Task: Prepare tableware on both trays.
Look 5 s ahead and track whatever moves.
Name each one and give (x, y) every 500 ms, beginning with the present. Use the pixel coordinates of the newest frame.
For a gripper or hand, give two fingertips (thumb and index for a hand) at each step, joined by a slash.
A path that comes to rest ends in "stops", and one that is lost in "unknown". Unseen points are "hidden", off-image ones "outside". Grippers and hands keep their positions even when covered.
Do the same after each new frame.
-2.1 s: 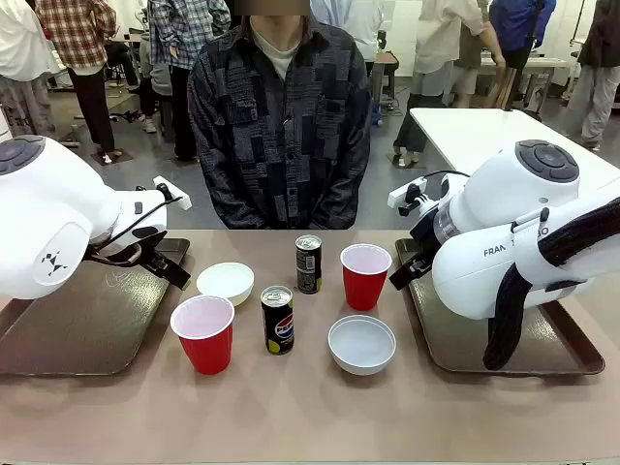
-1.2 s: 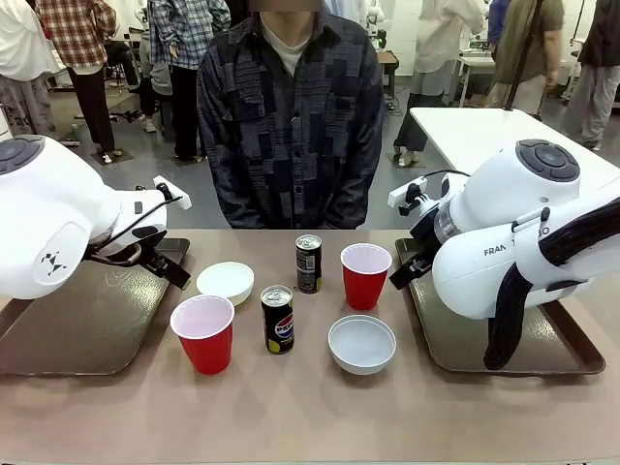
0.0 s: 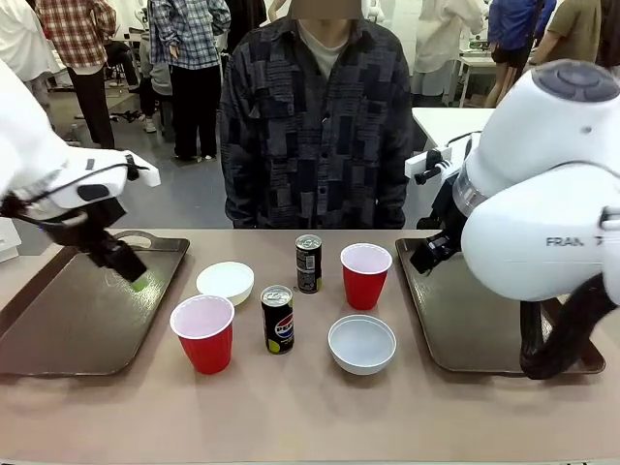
red plastic cup: (203, 333) (203, 333) (203, 333) (203, 333) (203, 333) (203, 333) (203, 333) (203, 333) (204, 333) (205, 328) (209, 299)
hand on the left: outside outside outside outside outside outside outside (212, 224)/(185, 246) (226, 287)/(167, 321) (225, 308)/(177, 343) (227, 278)/(185, 315)
robot's left gripper: (143, 286)/(110, 263) (114, 292)/(78, 267) (110, 270)/(74, 257) (24, 204)/(8, 229) outside outside outside stops
robot's right gripper: (463, 248)/(421, 271) (483, 257)/(435, 279) (486, 258)/(439, 271) (585, 244)/(560, 222) outside outside outside outside outside (583, 294)/(540, 274) (468, 324)/(409, 325)

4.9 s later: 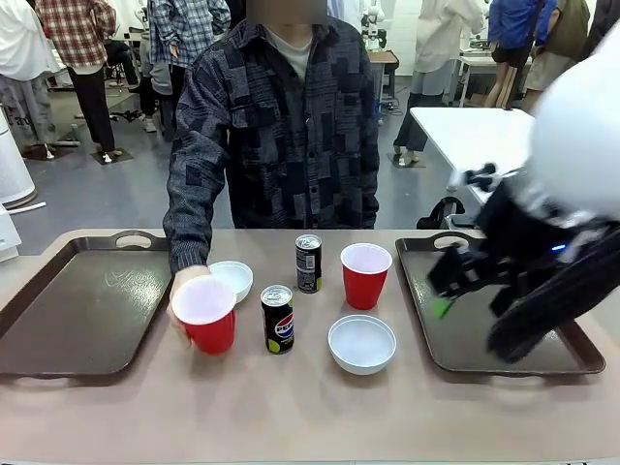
red plastic cup: (205, 313) (222, 243) (239, 173) (181, 195) (105, 240) (75, 258) stops
pale grey bowl: (362, 344) (362, 344) (362, 344) (362, 344) (362, 344) (361, 342) (353, 334) (373, 318) (412, 297) (461, 276) (488, 264)
hand on the left: (227, 291)/(179, 328) (229, 229)/(206, 262) (232, 167)/(232, 196) (186, 192)/(176, 210) (128, 239)/(100, 244) (101, 231)/(65, 228) outside outside outside outside outside
hand on the right: outside outside outside outside outside outside outside outside outside (353, 219)/(357, 226) (342, 224)/(344, 235)
robot's right gripper: (486, 318)/(428, 318) (441, 308)/(387, 306) (437, 314)/(382, 314) (413, 329)/(362, 329) (403, 336)/(368, 337) (391, 338)/(379, 338) (382, 331)/(380, 331) (379, 316)/(377, 316) (427, 289)/(424, 289) (494, 273)/(491, 273) (529, 254)/(526, 255)

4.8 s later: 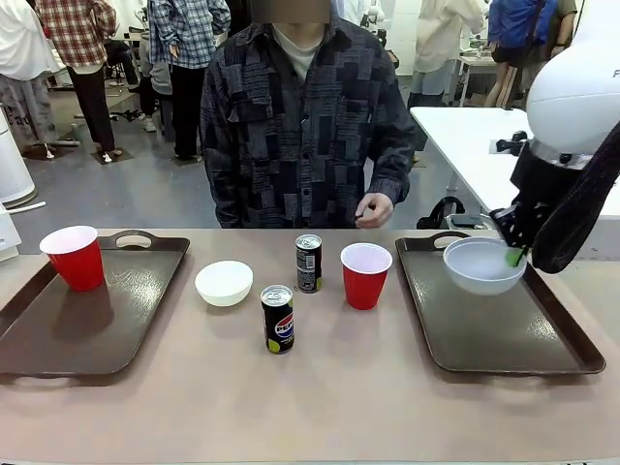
black soda can: (309, 264) (309, 264) (314, 240) (377, 205) (450, 227) (481, 262) stops
pale grey bowl: (485, 265) (492, 262) (495, 269) (491, 279) (520, 291) (554, 305) (540, 314) (505, 310) (484, 309) (483, 314) (482, 316)
hand on the right: (357, 214)/(357, 223) (318, 238)/(325, 253) (308, 225)/(317, 243) (365, 193)/(384, 205) (433, 219)/(464, 227) (463, 257)/(498, 267) (459, 206)/(466, 207) outside outside outside outside
robot's right gripper: (517, 262)/(515, 262) (525, 258)/(522, 258) (524, 267)/(521, 267) (518, 280)/(516, 280) (540, 295)/(538, 295) (586, 299)/(583, 300) (567, 310)/(565, 310) (521, 307)/(518, 307) (507, 308)/(505, 308) (511, 307)/(496, 308) (536, 292)/(498, 296)

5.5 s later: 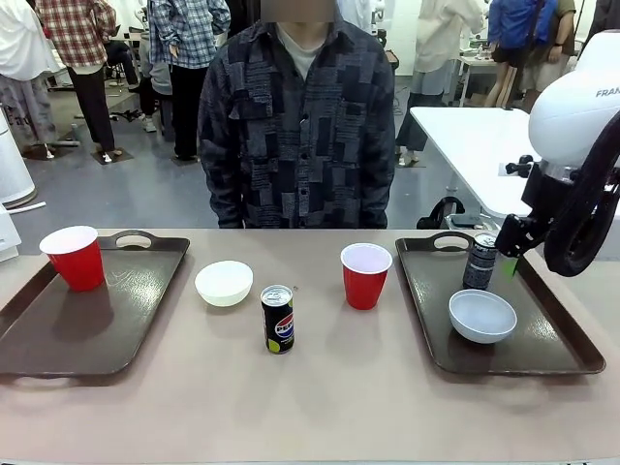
black Pepsi can: (278, 319) (278, 319) (278, 319) (278, 319) (278, 319) (277, 309) (287, 170) (293, 83) (292, 98) (248, 162) (139, 246)
hand on the left: outside (260, 196)/(260, 210) (272, 226)/(260, 244) (292, 292)/(269, 318) (297, 312)/(272, 328) (298, 299)/(274, 327) (285, 156)/(298, 175) (276, 65)/(311, 78) (276, 80)/(309, 90) (241, 150)/(256, 158) (148, 241)/(125, 245)
robot's left gripper: outside outside outside outside outside (54, 235)/(5, 238) (101, 269)/(51, 261) (130, 290)/(83, 279) (169, 292)/(126, 282) (174, 285)/(133, 275) (88, 280)/(51, 268)
robot's right gripper: (558, 270)/(509, 274) (557, 272)/(508, 276) (557, 272)/(508, 276) (549, 301)/(519, 285) outside/(613, 280) outside outside outside stops

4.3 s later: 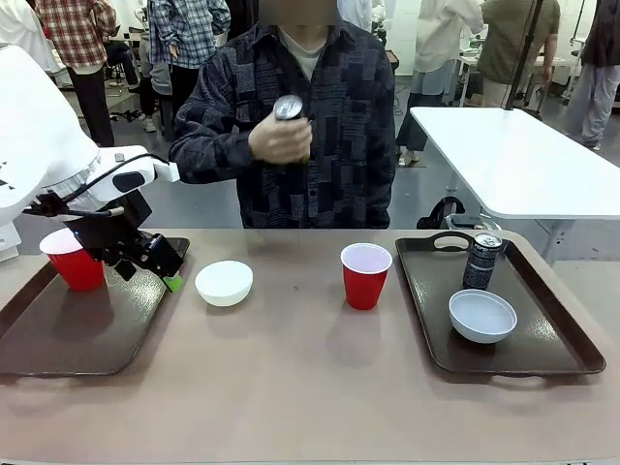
black Pepsi can: (292, 129) (183, 212) (118, 266) stops
hand on the left: (278, 113)/(308, 123) (185, 204)/(177, 210) (132, 263)/(100, 267) (165, 246)/(142, 251) (208, 212)/(203, 217) outside outside outside outside outside outside
hand on the right: outside outside outside outside outside outside outside outside outside (345, 222)/(352, 228) (349, 230)/(371, 239)
robot's left gripper: (177, 287)/(134, 277) (147, 280)/(107, 270) (30, 283)/outside (50, 275)/(13, 262) (166, 257)/(123, 248) (185, 267)/(141, 258) (188, 270)/(146, 262) (218, 271)/(179, 263) (215, 264)/(174, 256) (223, 268)/(183, 260) (221, 272)/(181, 265)

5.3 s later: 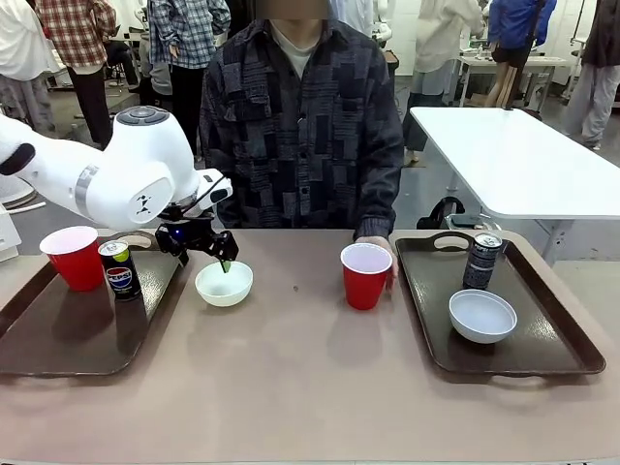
red plastic cup: (365, 275) (365, 275) (333, 196) (300, 116) (321, 132) (366, 166) (435, 235) (445, 252) stops
white bowl: (224, 283) (224, 283) (225, 276) (226, 268) (177, 262) (130, 258) (106, 281) (103, 303) (101, 312) stops
hand on the right: (349, 264)/(390, 283) (346, 270)/(385, 287) (312, 204)/(350, 216) (279, 139)/(316, 145) (306, 141)/(334, 153) (350, 162)/(379, 180) (411, 231)/(453, 241) (436, 231)/(461, 234) (444, 216)/(449, 214) outside outside
robot's left gripper: (222, 271)/(196, 267) (217, 274)/(204, 273) (211, 273)/(208, 273) (201, 263)/(199, 263) (156, 256)/(154, 256) (96, 255)/(94, 255) (75, 281)/(73, 281) (77, 299)/(75, 299) (87, 304)/(64, 302) (100, 287)/(56, 283) (109, 270)/(61, 264)

